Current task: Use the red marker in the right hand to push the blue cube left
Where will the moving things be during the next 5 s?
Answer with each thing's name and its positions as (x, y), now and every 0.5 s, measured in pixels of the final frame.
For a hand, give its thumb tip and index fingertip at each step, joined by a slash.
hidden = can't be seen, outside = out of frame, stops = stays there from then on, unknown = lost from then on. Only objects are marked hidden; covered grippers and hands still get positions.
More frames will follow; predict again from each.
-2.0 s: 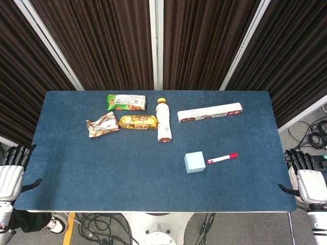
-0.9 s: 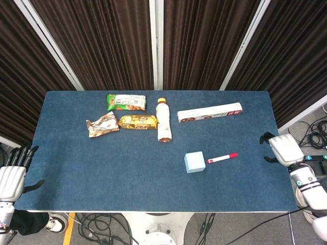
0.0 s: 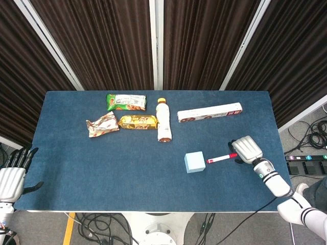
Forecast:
red and white marker: (222, 158) (222, 158) (222, 158) (222, 158) (221, 157) (222, 156) (226, 155) (223, 159) (209, 158) (213, 159) (204, 160)
light blue cube: (195, 162) (195, 162) (195, 162) (195, 162) (195, 162) (195, 162) (195, 162) (195, 162) (185, 163) (183, 164) (180, 164)
left robot hand: (43, 182)/(38, 149) (42, 183)/(36, 149) (41, 182)/(36, 148) (41, 181)/(35, 148) (41, 181)/(35, 148) (41, 182)/(35, 148) (42, 181)/(37, 146) (42, 181)/(36, 146) (39, 181)/(33, 146) (39, 181)/(32, 146) (36, 181)/(27, 146)
right robot hand: (235, 160)/(233, 152) (229, 159)/(228, 153) (229, 159)/(227, 153) (227, 159)/(225, 153) (227, 158)/(225, 153) (227, 158)/(226, 153) (232, 157)/(232, 152) (229, 161)/(228, 155) (215, 159)/(213, 154) (219, 160)/(218, 155) (209, 162)/(208, 156)

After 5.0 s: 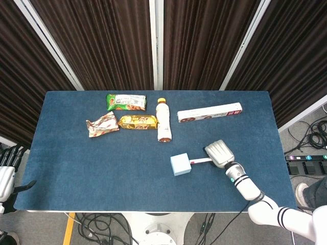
red and white marker: (204, 160) (198, 160) (193, 161) (183, 164) (185, 161) (187, 161) (184, 163) (176, 164) (168, 163) (195, 155) (229, 154)
light blue cube: (180, 164) (171, 166) (165, 168) (159, 170) (157, 170) (157, 170) (157, 170) (151, 172) (140, 174) (135, 176) (135, 176)
left robot hand: (36, 181)/(27, 146) (35, 181)/(26, 146) (36, 181)/(26, 146) (32, 181)/(23, 146) (32, 181)/(22, 146) (33, 180)/(24, 146) (33, 180)/(23, 146) (30, 179)/(20, 146) (27, 180)/(17, 146) (31, 181)/(21, 147) (36, 181)/(29, 147)
right robot hand: (209, 162)/(208, 156) (204, 162)/(203, 157) (200, 163)/(198, 158) (189, 165)/(187, 159) (192, 163)/(191, 157) (194, 163)/(193, 157) (191, 164)/(189, 159) (183, 165)/(181, 160) (175, 165)/(173, 159) (203, 158)/(201, 152) (236, 158)/(236, 151)

